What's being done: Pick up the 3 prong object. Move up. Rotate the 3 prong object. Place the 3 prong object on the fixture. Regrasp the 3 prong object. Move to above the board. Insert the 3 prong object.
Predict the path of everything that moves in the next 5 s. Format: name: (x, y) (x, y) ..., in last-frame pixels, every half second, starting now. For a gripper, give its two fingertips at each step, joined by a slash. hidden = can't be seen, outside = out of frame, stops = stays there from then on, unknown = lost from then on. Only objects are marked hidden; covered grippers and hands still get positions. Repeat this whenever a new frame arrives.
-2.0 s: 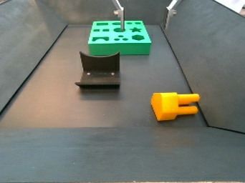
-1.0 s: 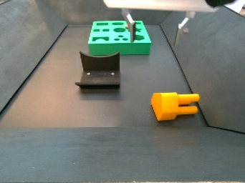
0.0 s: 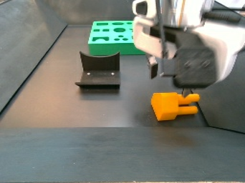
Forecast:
orange three-prong object: (172, 106) (171, 104) (171, 104) (171, 104) (172, 104) (170, 101) (169, 90) (168, 80) (167, 62) (169, 54) (169, 56)
gripper: (154, 78)/(183, 93) (157, 88)/(177, 107) (159, 94)/(178, 117) (153, 96)/(169, 119) (159, 103)/(166, 113) (157, 102)/(164, 112) (157, 100)/(163, 110) (158, 87)/(165, 97) (153, 61)/(160, 69) (156, 58)/(159, 66) (158, 59)/(156, 66)

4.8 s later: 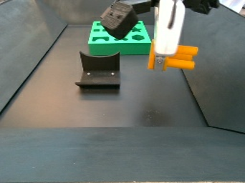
orange three-prong object: (170, 56) (169, 57) (167, 58) (164, 58) (161, 58) (159, 71) (156, 85) (154, 89) stops
gripper: (157, 59)/(157, 66) (160, 59)/(154, 66) (162, 60)/(152, 65) (163, 61)/(151, 64) (164, 62)/(150, 63) (162, 73)/(149, 74) (159, 86)/(147, 86) (167, 81)/(139, 82) (172, 64)/(140, 65) (173, 56)/(143, 60) (169, 55)/(146, 64)

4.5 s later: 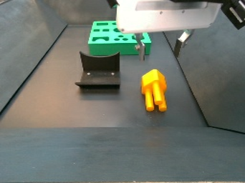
gripper: (173, 56)/(143, 60) (169, 55)/(146, 64) (164, 53)/(151, 67) (159, 52)/(157, 68) (153, 52)/(164, 69) (149, 52)/(169, 68) (145, 54)/(173, 66) (142, 56)/(175, 63) (142, 59)/(175, 60) (142, 67)/(173, 67) (140, 80)/(169, 81)

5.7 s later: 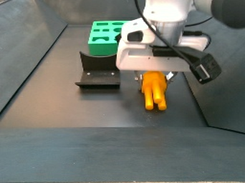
orange three-prong object: (154, 88) (158, 74) (161, 55) (159, 36) (153, 21) (134, 20) (117, 21) (109, 20) (101, 19) (98, 29) (98, 46)
gripper: (146, 88)/(158, 88) (148, 75)/(161, 75) (149, 60)/(164, 60) (153, 38)/(170, 39) (142, 27)/(157, 29) (125, 26)/(140, 28) (109, 27)/(123, 29) (97, 20)/(111, 22) (90, 18)/(105, 19) (91, 16)/(106, 17) (93, 34)/(106, 34)

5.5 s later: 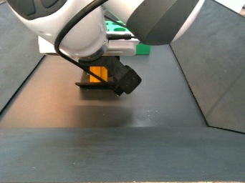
gripper: (92, 55)/(105, 55) (92, 55)/(104, 55) (83, 49)/(111, 50) (78, 26)/(109, 27) (78, 6)/(110, 6) (80, 5)/(111, 4) (80, 7)/(112, 5) (80, 8)/(113, 5) (80, 6)/(114, 5) (80, 5)/(114, 3) (82, 14)/(115, 12)

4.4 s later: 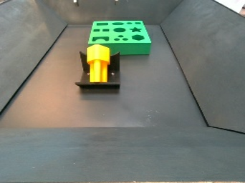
orange three-prong object: (98, 64) (98, 64) (98, 64) (98, 64) (98, 62) (96, 44) (93, 17) (92, 3) hidden hidden hidden
gripper: (80, 5)/(114, 4) (80, 8)/(115, 6) (85, 35)/(116, 32) (87, 54)/(116, 52) (92, 62)/(109, 61) (91, 45)/(104, 45) (87, 19)/(102, 19) outside outside outside outside

